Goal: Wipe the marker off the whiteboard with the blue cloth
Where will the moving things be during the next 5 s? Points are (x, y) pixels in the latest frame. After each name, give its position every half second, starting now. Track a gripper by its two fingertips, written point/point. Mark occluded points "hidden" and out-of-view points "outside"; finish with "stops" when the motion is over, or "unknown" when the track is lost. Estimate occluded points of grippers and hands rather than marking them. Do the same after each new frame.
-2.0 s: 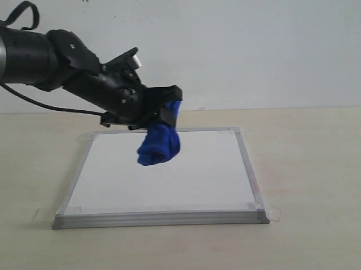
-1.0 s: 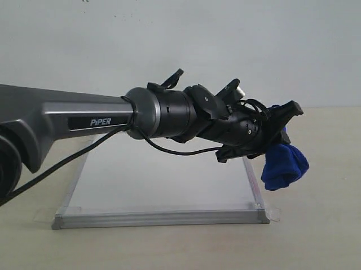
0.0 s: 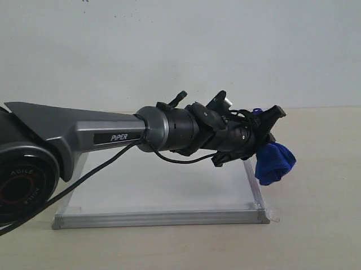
blue cloth: (273, 156) (273, 163) (271, 164) (270, 164) stops
robot's left gripper: (268, 146)/(279, 138) (271, 151)/(281, 142) (268, 155)/(278, 146) (261, 160)/(276, 146) (262, 162)/(279, 144) (285, 141)/(299, 126) (307, 145)/(309, 144) (295, 175)/(297, 174) (286, 175)/(288, 174) (295, 150)/(297, 150) (288, 108)/(290, 108)

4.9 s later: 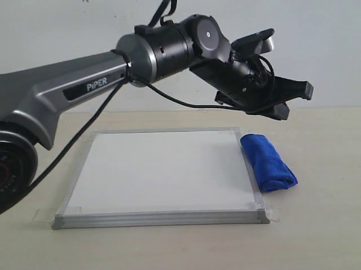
robot's left gripper: (291, 114)/(294, 114) (277, 99)/(280, 99) (244, 117)/(246, 118) (217, 111)/(219, 112) (201, 83)/(203, 84) (149, 78)/(151, 79) (22, 92)/(24, 93) outside outside outside outside

